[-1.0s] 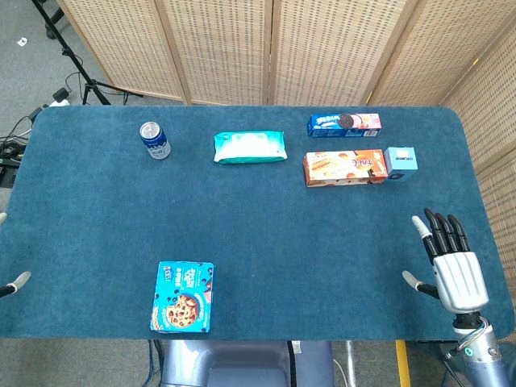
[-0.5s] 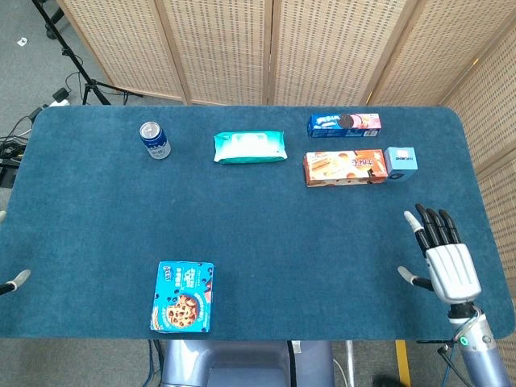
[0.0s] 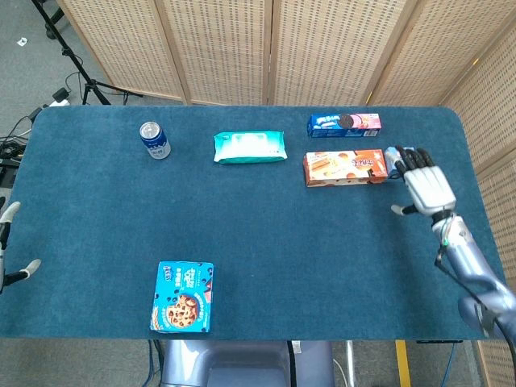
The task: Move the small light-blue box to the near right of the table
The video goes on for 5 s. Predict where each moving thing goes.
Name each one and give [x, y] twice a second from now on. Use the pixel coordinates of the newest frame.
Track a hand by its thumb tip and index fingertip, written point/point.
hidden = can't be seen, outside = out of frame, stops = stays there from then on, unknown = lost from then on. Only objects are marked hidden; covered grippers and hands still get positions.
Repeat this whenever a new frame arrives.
small light-blue box: [401, 163] [401, 163] [401, 164] [400, 169] [395, 164] [374, 184] [352, 233] [358, 254] stops
left robot hand: [39, 261]/[19, 203] [41, 255]/[21, 198] [39, 253]/[19, 197] [41, 253]/[22, 196] [43, 254]/[24, 197] [45, 258]/[28, 200] [46, 262]/[29, 204] [44, 264]/[26, 205] [46, 264]/[29, 206] [49, 267]/[34, 209] [50, 267]/[35, 209]
right robot hand: [393, 207]/[390, 152] [400, 179]/[399, 130] [395, 183]/[395, 136] [391, 180]/[395, 143] [390, 177]/[394, 143] [376, 200]/[374, 163] [355, 249]/[346, 211] [358, 270]/[347, 228] [367, 274]/[344, 221] [383, 273]/[356, 226] [371, 275]/[349, 234]

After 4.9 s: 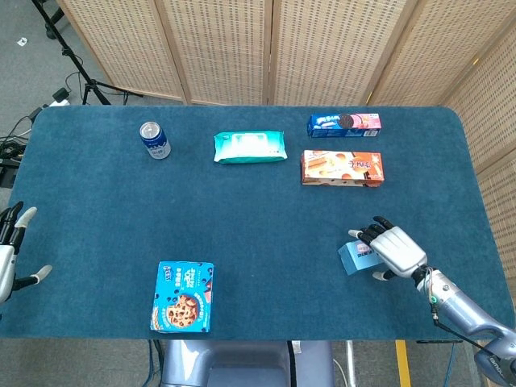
small light-blue box: [360, 256] [352, 261] [356, 285] [356, 264] [353, 265] [353, 265] [353, 266] [348, 268] [334, 272] [333, 276] [337, 268]
right robot hand: [374, 275]/[349, 232] [360, 276]/[347, 240] [363, 294]/[350, 259] [356, 275]/[337, 225] [361, 277]/[342, 224] [364, 294]/[349, 240] [358, 286]/[347, 235] [351, 285]/[343, 241] [341, 283]/[330, 242] [339, 283]/[326, 245] [346, 271]/[333, 222]

